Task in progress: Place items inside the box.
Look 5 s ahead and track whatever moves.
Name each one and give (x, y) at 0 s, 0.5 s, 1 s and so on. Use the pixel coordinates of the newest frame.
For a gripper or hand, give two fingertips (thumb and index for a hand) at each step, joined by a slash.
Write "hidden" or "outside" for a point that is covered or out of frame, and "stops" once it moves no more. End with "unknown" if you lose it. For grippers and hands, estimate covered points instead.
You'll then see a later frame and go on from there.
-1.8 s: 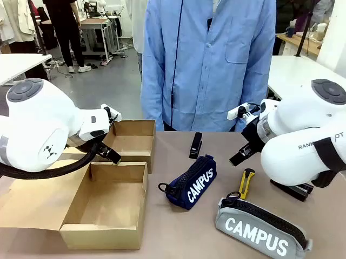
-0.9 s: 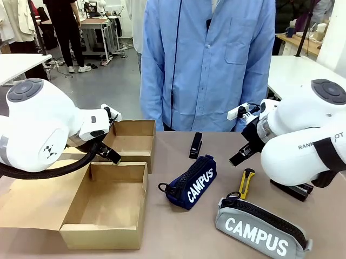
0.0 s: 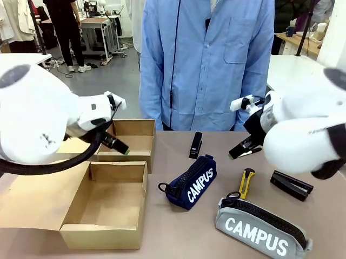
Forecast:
black stapler: (291, 186) (291, 186) (291, 186) (291, 186) (291, 186) (291, 186) (291, 186) (278, 158) (207, 119) (129, 121) (121, 142)
hand on the left: outside outside outside outside outside outside outside (165, 129)/(161, 133) (187, 110)/(184, 123) (134, 122)/(123, 129) (128, 141)/(112, 147)
hand on the right: outside outside outside outside (225, 129)/(230, 133) (267, 160)/(287, 168) (277, 184)/(296, 196) (272, 158)/(283, 171) (205, 110)/(208, 124) (209, 108)/(205, 116) outside
robot's left gripper: (131, 153)/(113, 142) (92, 125)/(79, 124) outside/(1, 141) outside/(9, 144) outside/(2, 144) outside/(3, 145) stops
robot's right gripper: (252, 145)/(232, 156) (293, 130)/(277, 122) outside outside outside outside outside outside outside outside/(345, 123) (295, 147)/(279, 133)

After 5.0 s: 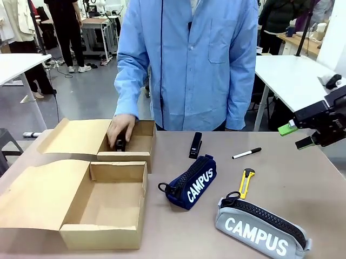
navy CAMPUS pencil case: (191, 182) (191, 182) (191, 182) (191, 182) (191, 182) (191, 182) (194, 174) (170, 105) (127, 121) (133, 137) (134, 141)
hand on the left: (128, 141)/(112, 147) outside outside outside (164, 120)/(162, 126) (187, 153)/(189, 161) (196, 164)/(193, 173) (158, 99)/(155, 106) (126, 110)/(119, 115) (135, 129)/(130, 133) (138, 142)/(128, 143)
robot's right gripper: (295, 147)/(279, 133) (285, 146)/(265, 133) (222, 139)/(196, 128) (224, 140)/(199, 133) (219, 144)/(196, 135) (220, 143)/(197, 134) (287, 164)/(265, 143) (298, 192)/(287, 171) (280, 169)/(263, 152) (278, 170)/(259, 153) (227, 150)/(203, 134)

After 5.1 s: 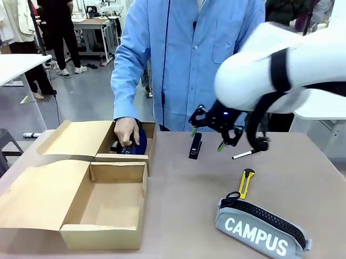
black stapler with white logo: (196, 146) (196, 146) (196, 146) (196, 146) (196, 146) (197, 149) (203, 163) (209, 188) (202, 188) (125, 197) (111, 199)
white marker with black cap: (247, 153) (247, 153) (247, 153) (247, 153) (247, 153) (247, 153) (247, 153) hidden (247, 153) (244, 151) (225, 134)
hand on the left: (138, 144)/(127, 145) (130, 114)/(124, 126) outside outside outside outside outside outside outside outside outside
hand on the right: outside outside outside outside outside outside outside outside outside (238, 148)/(241, 156) (222, 132)/(225, 139)
robot's right gripper: (220, 149)/(197, 134) (209, 143)/(187, 134) (206, 146)/(187, 139) (207, 149)/(196, 146) (204, 151)/(194, 148) (203, 152)/(195, 150) (203, 152)/(194, 150) (214, 187)/(201, 187) (206, 189)/(194, 189) (138, 197)/(124, 195) (119, 199)/(106, 198)

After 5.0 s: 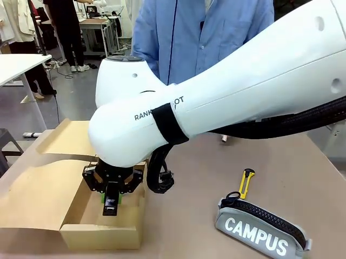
black stapler with white logo: (111, 199) (108, 197) (120, 202) (125, 207) (126, 209) stops
white marker with black cap: (225, 134) hidden hidden hidden hidden (122, 147) stops
hand on the right: (222, 132)/(225, 139) outside outside outside outside outside outside outside outside (221, 130)/(225, 134) (231, 157)/(238, 165)
robot's right gripper: (119, 199)/(106, 198) (117, 198)/(104, 196) (138, 200)/(110, 197) (136, 199)/(111, 198) (136, 196)/(105, 194) (171, 176)/(140, 166) (172, 179)/(140, 169) (232, 143)/(208, 119) (332, 151)/(333, 115) (332, 172)/(337, 141) (336, 167)/(343, 135)

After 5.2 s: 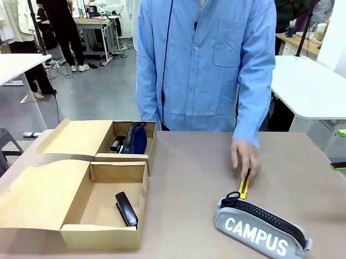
gray CAMPUS pencil case: (262, 229) (262, 229) (262, 229) (262, 229) (262, 229) (262, 229) (262, 229) (261, 228) (259, 228) (256, 227) (251, 192)
yellow utility knife: (246, 183) (240, 172) (212, 135) (161, 113) (120, 129) (124, 142) stops
hand on the left: outside outside (170, 119)/(172, 126) (161, 113)/(165, 121) (122, 131)/(112, 136) (146, 118)/(135, 124) (164, 115)/(162, 121) outside outside outside (134, 121)/(126, 123)
hand on the right: (235, 168)/(243, 178) (236, 166)/(240, 177) (213, 129)/(215, 138) (193, 108)/(193, 114) (221, 131)/(225, 134) outside outside outside outside outside (184, 110)/(183, 119)
robot's right gripper: (336, 167)/(343, 135) (331, 170)/(334, 140) outside outside (319, 177)/(311, 170) (257, 186)/(241, 197) (250, 207)/(233, 221) (257, 218)/(243, 230) (258, 227)/(249, 235) (250, 223)/(247, 224) (243, 195)/(242, 194)

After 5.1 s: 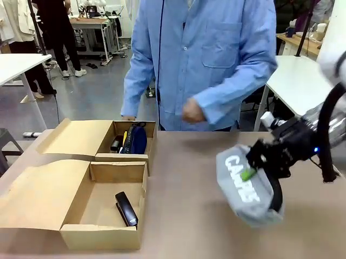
gray CAMPUS pencil case: (250, 185) (245, 174) (256, 167) (267, 161) (277, 154) (275, 155) (252, 154) (236, 153) (142, 153) (117, 174) (117, 181)
cardboard box with hinged lid: (105, 144) (105, 144) (112, 144) (119, 145) (126, 145) stops
hand on the left: (134, 121)/(126, 123) (103, 112)/(101, 120) (120, 114)/(117, 120) (138, 117)/(133, 120) (156, 120)/(149, 120) (157, 121)/(151, 126) (158, 120)/(151, 126) outside outside outside outside
hand on the right: (184, 110)/(183, 119) (89, 131)/(77, 146) (108, 134)/(101, 147) (127, 137)/(125, 148) (145, 140)/(149, 149) (147, 147)/(149, 151) (165, 142)/(167, 145) (208, 128)/(212, 131) outside outside outside
robot's right gripper: (243, 184)/(242, 182) (239, 169)/(238, 167) (209, 155)/(208, 154) (232, 163)/(231, 161) (274, 148)/(272, 147) (271, 150)/(269, 149) (243, 146)/(241, 145) (234, 148)/(233, 146) (156, 140)/(154, 138) (129, 159)/(126, 158) (127, 165)/(125, 164)

